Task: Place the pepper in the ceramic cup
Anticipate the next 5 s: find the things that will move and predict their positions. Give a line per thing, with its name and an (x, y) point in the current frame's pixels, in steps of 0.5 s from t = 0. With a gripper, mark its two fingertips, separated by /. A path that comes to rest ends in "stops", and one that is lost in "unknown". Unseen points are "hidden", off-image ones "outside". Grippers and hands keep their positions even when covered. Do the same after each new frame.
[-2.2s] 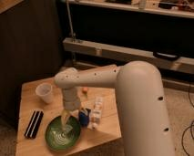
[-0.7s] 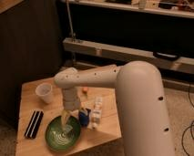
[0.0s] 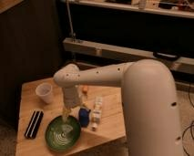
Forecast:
robot's right gripper: (84, 112)/(65, 123) (91, 90)/(71, 98) (93, 84)/(74, 91) (93, 84)/(74, 91) (90, 76)/(72, 81) (91, 73)/(74, 76) (92, 80)/(74, 83) (92, 85)/(75, 87) (91, 88)/(75, 89) (88, 89)/(77, 91) (84, 89)/(81, 90)

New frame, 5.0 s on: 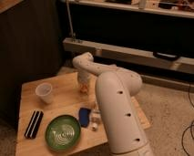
orange pepper: (85, 86) (77, 80) (70, 73) (63, 68) (56, 66) (46, 68) (39, 70) (38, 73) (36, 76) (36, 79) (37, 80)
robot's right gripper: (84, 89)/(81, 90) (81, 84)/(77, 85) (72, 75)/(69, 76) (64, 73)/(61, 74) (57, 72)/(54, 73) (46, 75)/(43, 76) (40, 77)/(38, 79) (38, 80)/(36, 82) (37, 83)/(36, 85) (38, 85)/(36, 87) (39, 85)/(35, 90)

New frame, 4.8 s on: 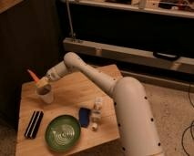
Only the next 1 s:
robot's right gripper: (39, 86)/(36, 88) (42, 83)/(34, 91) (44, 82)/(34, 92)

